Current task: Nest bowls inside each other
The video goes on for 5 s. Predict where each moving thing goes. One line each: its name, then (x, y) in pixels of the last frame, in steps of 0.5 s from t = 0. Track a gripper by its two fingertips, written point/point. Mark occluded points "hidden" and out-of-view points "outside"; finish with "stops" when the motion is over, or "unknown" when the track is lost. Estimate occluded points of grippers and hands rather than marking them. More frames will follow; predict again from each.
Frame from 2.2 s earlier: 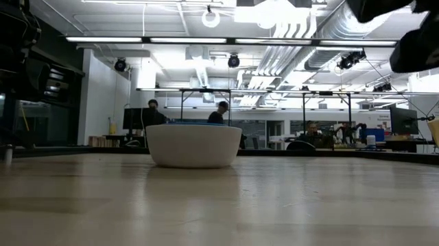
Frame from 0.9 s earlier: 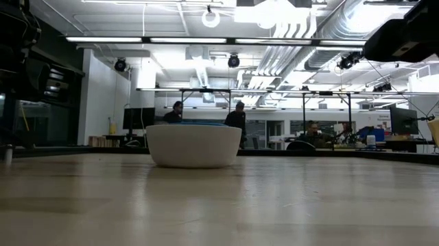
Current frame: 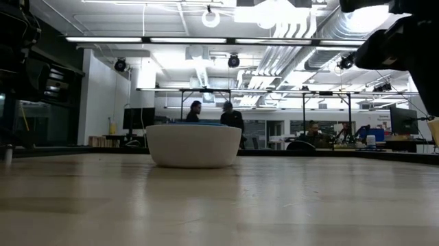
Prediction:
yellow bowl: (436, 132) (436, 132) (436, 132) (436, 132) (435, 136) (431, 149) (431, 149) (431, 149) (431, 148) (432, 146) (430, 140)

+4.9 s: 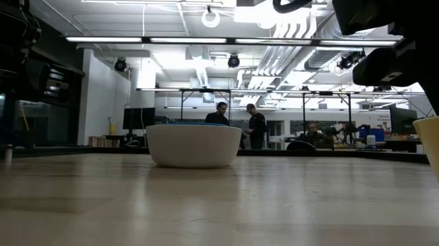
yellow bowl: (432, 146) (419, 115) (305, 103) (257, 87) (224, 85) (202, 92) (206, 90) (199, 95) (196, 104) (200, 110) (210, 111)
robot's right gripper: outside (378, 102)/(378, 102) (287, 85)/(287, 85) (251, 75)/(251, 75) (226, 75)/(226, 75) (207, 81)/(207, 81) (207, 78)/(207, 78) (203, 84)/(203, 84) (197, 93)/(197, 93) (197, 101)/(197, 101) (204, 99)/(204, 99)

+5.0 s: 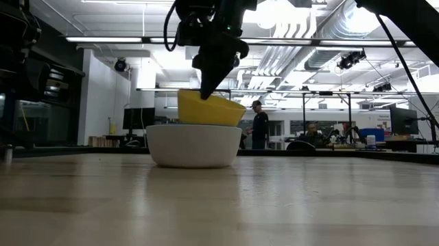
yellow bowl: (210, 111) (207, 107) (203, 110) (204, 111) (202, 120) (201, 125) (201, 131) stops
robot's right gripper: (204, 99)/(204, 99) (198, 96)/(198, 96) (194, 99)/(194, 99) (197, 100)/(197, 100) (197, 104)/(196, 105) (196, 106)/(195, 107) (189, 105)/(188, 106) (172, 96)/(171, 97) (200, 66)/(201, 68) (231, 60)/(231, 63) (274, 73)/(272, 77)

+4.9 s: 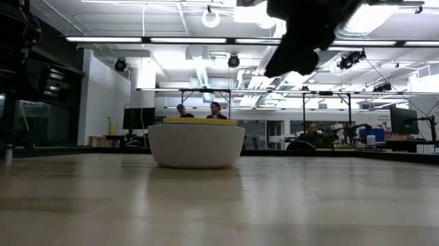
robot's right gripper: (265, 71)/(264, 75) (309, 99)/(307, 103) (338, 106)/(334, 109) (347, 95)/(343, 98) (379, 97)/(373, 101) (371, 102)/(366, 105) (364, 100)/(360, 102) (364, 95)/(359, 97) stops

